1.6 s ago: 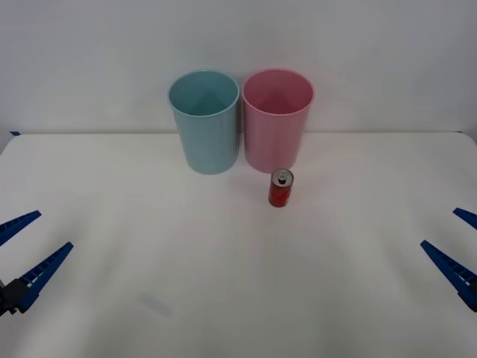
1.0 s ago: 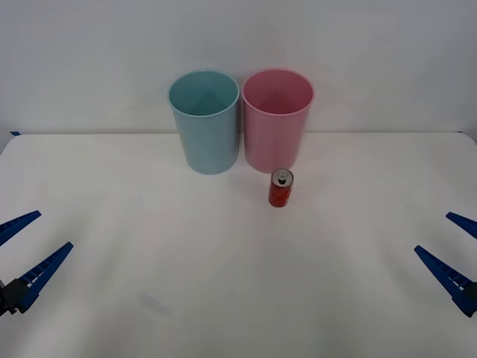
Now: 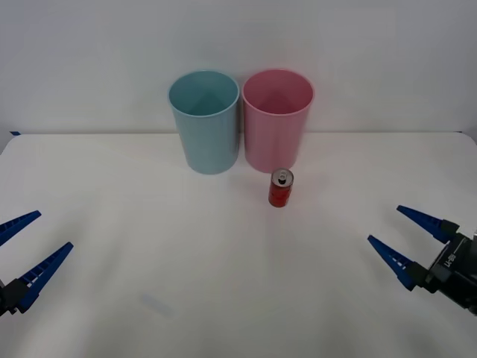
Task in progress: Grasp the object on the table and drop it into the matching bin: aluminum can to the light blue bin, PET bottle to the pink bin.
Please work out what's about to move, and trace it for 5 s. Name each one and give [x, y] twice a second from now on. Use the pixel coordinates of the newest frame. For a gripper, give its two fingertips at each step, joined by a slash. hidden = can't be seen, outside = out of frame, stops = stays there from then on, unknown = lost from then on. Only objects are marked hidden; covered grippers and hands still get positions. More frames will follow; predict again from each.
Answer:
red aluminum can: [281, 188] [281, 188] [281, 188] [281, 188] [281, 188] [281, 188] [281, 188] [281, 188] [280, 187] [288, 185] [298, 175]
robot's right gripper: [374, 238]/[400, 211] [345, 227]/[375, 204] [317, 220]/[349, 200] [293, 216]/[324, 196] [278, 208]/[311, 191] [265, 198]/[298, 181] [257, 192]/[290, 177] [265, 187]/[282, 179] [271, 182]/[273, 181] [279, 179]/[282, 177] [286, 172]/[289, 171]

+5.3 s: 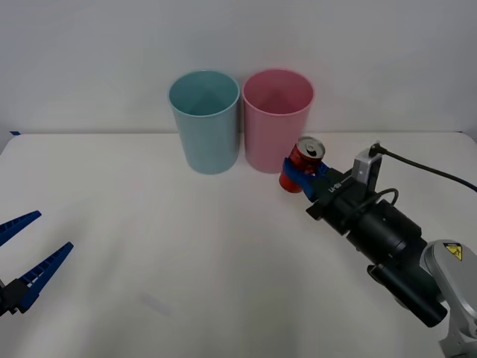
red aluminum can: [302, 165] [298, 133] [275, 96] [244, 68] [218, 53] [203, 51] [198, 52] hidden hidden hidden hidden
robot's right gripper: [289, 157]/[292, 156] [284, 124]/[286, 123] [258, 90]/[261, 88] [228, 62]/[231, 60] [204, 49]/[207, 48] [192, 46]/[196, 45] [187, 48]/[192, 47] [174, 52]/[209, 41] [172, 54]/[212, 41] [188, 63]/[227, 47] [217, 96]/[253, 71]

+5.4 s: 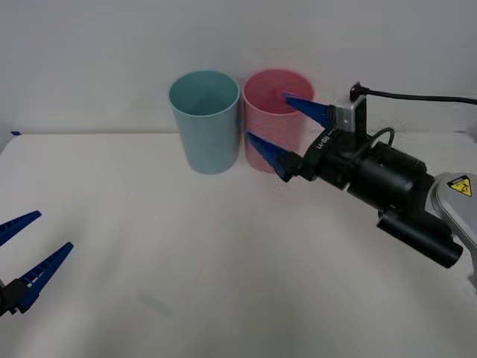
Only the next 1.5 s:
robot's right gripper: [254, 137]/[288, 106] [309, 185]/[336, 147] [359, 219]/[389, 182] [396, 241]/[430, 209]

